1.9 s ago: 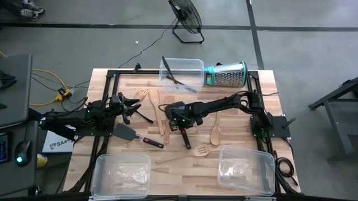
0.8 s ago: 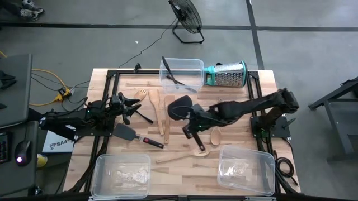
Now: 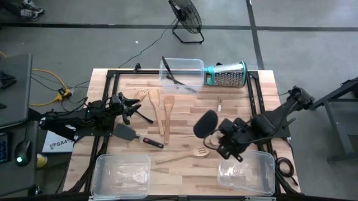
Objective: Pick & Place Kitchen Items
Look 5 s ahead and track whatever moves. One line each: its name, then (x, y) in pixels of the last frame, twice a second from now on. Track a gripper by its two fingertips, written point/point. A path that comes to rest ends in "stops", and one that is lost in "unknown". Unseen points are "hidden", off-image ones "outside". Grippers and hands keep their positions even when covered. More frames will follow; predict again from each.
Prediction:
wide black spatula: (217, 135) (238, 143) (243, 151) (248, 158) (252, 164) (255, 170) stops
robot's right gripper: (220, 141)/(221, 139) (239, 149)/(241, 147) (247, 157)/(249, 155) (247, 161)/(248, 158) (254, 169)/(256, 167) (258, 180)/(259, 178) (262, 179)/(264, 177) (261, 175)/(263, 173) (261, 172)/(262, 169) (255, 169)/(257, 167) (246, 165)/(247, 162)

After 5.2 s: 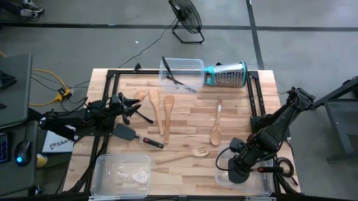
robot's right gripper: (241, 163)/(244, 159) (238, 161)/(242, 154) (225, 140)/(231, 136) (221, 118)/(229, 117) (219, 113)/(226, 113) (217, 117)/(224, 117) (217, 118)/(223, 119) (217, 118)/(224, 119) (215, 121)/(221, 122) stops

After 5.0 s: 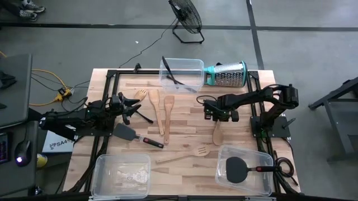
wooden spoon: (218, 123) (217, 123) (214, 124) (208, 120) (201, 114) (197, 110) (195, 105) (193, 101) (192, 100) (192, 103) (192, 104)
robot's left gripper: (140, 101)/(141, 106) (140, 101)/(141, 106) (140, 101)/(141, 106) (140, 101)/(141, 106) (138, 98)/(140, 102) (137, 95)/(139, 99) (135, 93)/(136, 96) (148, 90)/(150, 95) (171, 86)/(174, 94) (184, 89)/(186, 97) (185, 88)/(187, 95)
robot's right gripper: (217, 122)/(220, 122) (216, 122)/(219, 122) (211, 124)/(213, 124) (206, 120)/(207, 119) (199, 115)/(200, 113) (196, 112)/(196, 110) (193, 107)/(193, 106) (192, 102)/(192, 101) (191, 103)/(191, 101) (192, 106)/(191, 105) (192, 108)/(191, 106)

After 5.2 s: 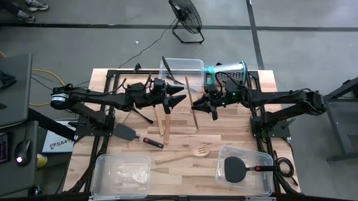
wooden spoon: (192, 104) (188, 104) (185, 105) (185, 105) (184, 108) (184, 110) (183, 113) (180, 115) (174, 114) (161, 120) (140, 142)
robot's left gripper: (185, 88)/(187, 95) (185, 88)/(187, 95) (185, 88)/(187, 96) (185, 90)/(187, 96) (186, 95)/(187, 98) (187, 98)/(187, 101) (182, 106)/(180, 109) (182, 105)/(180, 108) (175, 94)/(175, 97) (162, 108)/(163, 110) (149, 128)/(149, 131)
robot's right gripper: (191, 107)/(191, 105) (188, 107)/(188, 105) (184, 108)/(184, 106) (184, 108)/(183, 106) (184, 109)/(184, 107) (191, 117)/(189, 112) (200, 108)/(197, 102) stops

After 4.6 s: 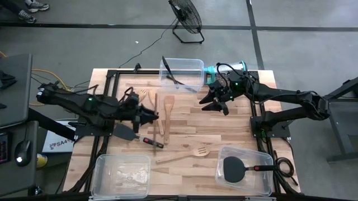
wooden spoon: (155, 126) (135, 148) (132, 153) (129, 158) (125, 164) (126, 166) (127, 171) (127, 175) stops
robot's left gripper: (158, 112)/(158, 115) (145, 136)/(145, 138) (140, 145)/(141, 148) (137, 148)/(139, 151) (133, 155)/(134, 158) (133, 155)/(134, 159) (132, 153)/(134, 161) (136, 153)/(138, 159) (145, 128)/(148, 134) (145, 120)/(147, 127) (143, 127)/(143, 137)

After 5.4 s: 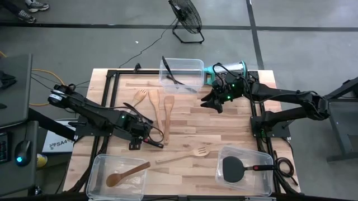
narrow black spatula: (136, 136) (136, 136) (136, 136) (136, 136) (136, 136) (136, 135) (139, 133) (151, 123) (165, 111) (176, 105) (184, 100)
robot's left gripper: (143, 131)/(142, 140) (142, 133)/(140, 142) (143, 135)/(142, 143) (143, 137)/(143, 140) (143, 137)/(143, 140) (143, 137)/(143, 140) (145, 134)/(144, 136) (157, 121)/(157, 124) (175, 107)/(176, 110) (185, 100)/(186, 103) (188, 98)/(189, 101)
robot's right gripper: (200, 105)/(201, 100) (200, 105)/(201, 100) (200, 104)/(201, 99) (200, 103)/(200, 99) (200, 104)/(200, 99) (200, 104)/(201, 100) (200, 104)/(201, 100) (200, 104)/(200, 99) (200, 110)/(199, 102) (196, 104)/(195, 96) (196, 100)/(195, 91)

